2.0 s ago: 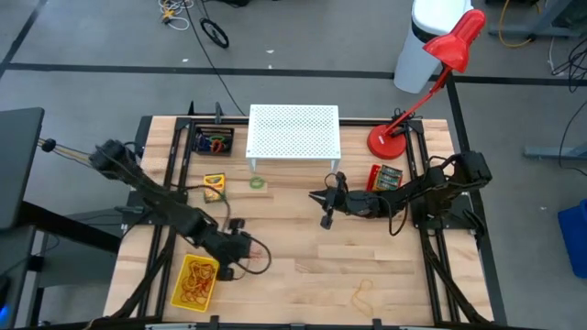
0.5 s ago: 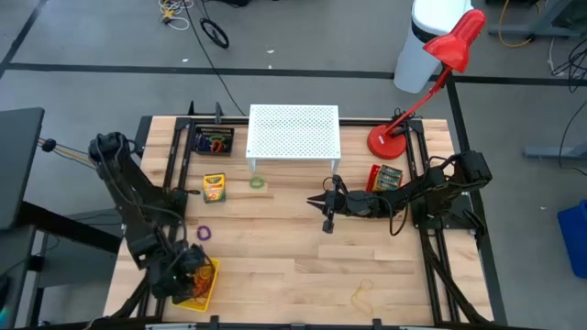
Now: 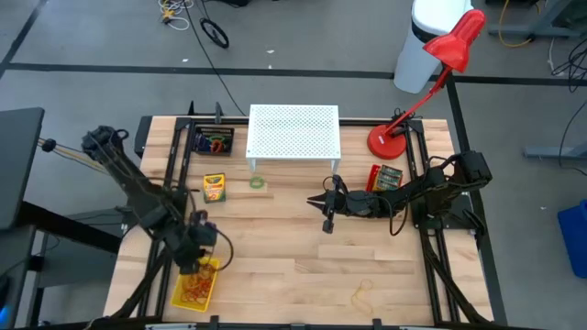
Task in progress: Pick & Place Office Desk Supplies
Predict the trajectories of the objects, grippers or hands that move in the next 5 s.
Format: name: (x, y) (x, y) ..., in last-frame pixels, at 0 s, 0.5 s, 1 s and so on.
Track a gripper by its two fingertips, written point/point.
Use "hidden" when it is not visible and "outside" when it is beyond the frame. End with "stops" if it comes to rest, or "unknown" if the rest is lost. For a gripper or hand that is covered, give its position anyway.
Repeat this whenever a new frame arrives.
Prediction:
purple coil hair tie: (204, 233) hidden hidden hidden hidden hidden hidden hidden (221, 143) stops
robot's left gripper: (212, 248)/(211, 256) (207, 234)/(207, 238) (205, 230)/(206, 239) (214, 235)/(214, 235) (229, 181)/(229, 182) (222, 142)/(222, 143) (223, 141)/(227, 143) (216, 140)/(227, 148) (207, 169)/(219, 173) (202, 182)/(217, 186) (200, 183)/(217, 187)

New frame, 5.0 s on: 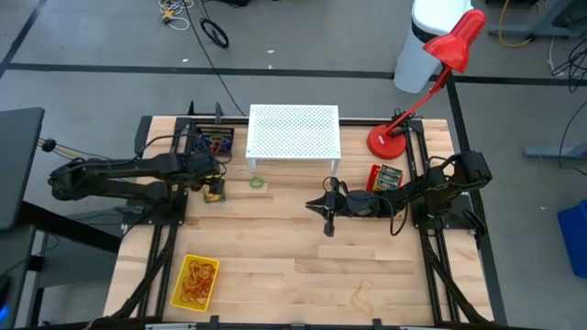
yellow crayon box: (215, 188) (228, 193) (236, 197) (238, 198) (240, 200) (246, 206) (246, 206) (246, 206) (248, 207) stops
robot's left gripper: (200, 183)/(217, 187) (219, 192)/(230, 199) (228, 198)/(235, 210) (224, 183)/(231, 193) (229, 189)/(233, 193) (239, 201)/(239, 202) (222, 194)/(224, 197) (225, 197)/(229, 202) (230, 199)/(233, 203) (231, 204)/(232, 206) (239, 200)/(239, 200)

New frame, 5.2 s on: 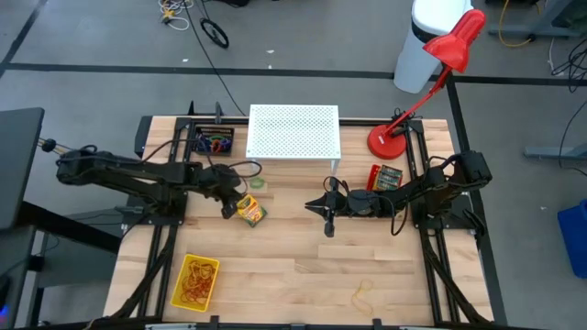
yellow crayon box: (250, 211) (250, 211) (250, 211) (250, 211) (251, 211) (254, 211) (256, 212) (260, 215) (262, 221) stops
robot's left gripper: (243, 198)/(243, 198) (247, 196)/(247, 196) (232, 198)/(235, 203) (231, 203)/(234, 207) (234, 201)/(237, 205) (236, 205)/(238, 208) (241, 204)/(241, 205) (251, 200)/(251, 200) (255, 208)/(255, 208) (260, 210)/(260, 210) (258, 208)/(258, 213)

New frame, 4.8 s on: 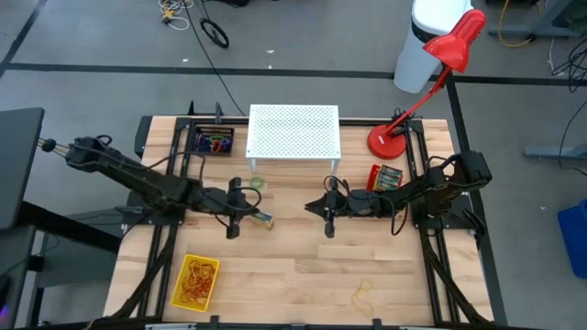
yellow crayon box: (261, 219) (261, 219) (261, 219) (261, 219) (261, 219) (261, 221) (262, 222) (281, 219) (316, 212) (321, 215) (322, 216)
robot's left gripper: (259, 210)/(259, 211) (243, 212)/(243, 224) (244, 206)/(245, 219) (248, 205)/(247, 218) (254, 206)/(252, 220) (263, 214)/(261, 226) (267, 217)/(265, 224) (280, 215)/(279, 222) (320, 208)/(319, 215) (327, 211)/(326, 219) (324, 204)/(318, 221)
robot's right gripper: (305, 208)/(305, 205) (305, 213)/(305, 210) (305, 213)/(305, 210) (305, 213)/(305, 210) (305, 213)/(305, 210) (305, 213)/(305, 210) (306, 217)/(306, 215) (316, 216)/(316, 216) (326, 219)/(326, 219) stops

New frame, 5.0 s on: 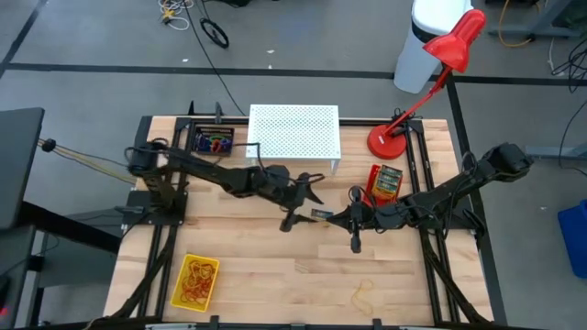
robot's left gripper: (324, 204)/(318, 221) (286, 212)/(286, 213) (269, 213)/(269, 214) stops
robot's right gripper: (327, 220)/(327, 220) (322, 222)/(322, 221) (323, 213)/(325, 209) (321, 219)/(326, 204) (316, 224)/(320, 210) (318, 222)/(319, 216) (358, 209)/(360, 202) (387, 198)/(388, 191) (387, 199)/(389, 193) (380, 195)/(382, 188) (377, 196)/(379, 189)

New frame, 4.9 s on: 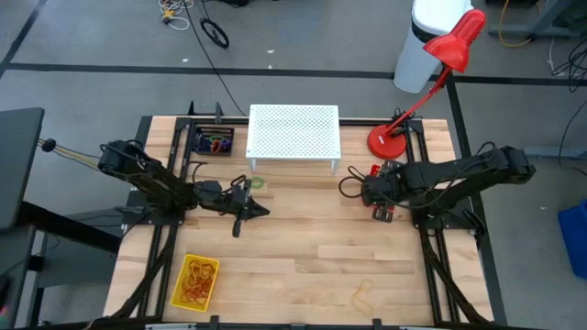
robot's left gripper: (270, 212)/(269, 213) (270, 212)/(269, 213) (270, 212)/(269, 213) (270, 212)/(269, 213) (270, 212)/(269, 213) (270, 212)/(269, 213) (270, 212)/(269, 213) (270, 212)/(269, 213) (271, 212)/(270, 212) (279, 206)/(279, 207) (286, 215)/(286, 216)
robot's right gripper: (377, 195)/(379, 188) (379, 199)/(380, 192) (382, 200)/(384, 194) (378, 203)/(380, 197) (375, 204)/(380, 191) (370, 194)/(372, 188) (325, 219)/(326, 217) (318, 223)/(318, 222) stops

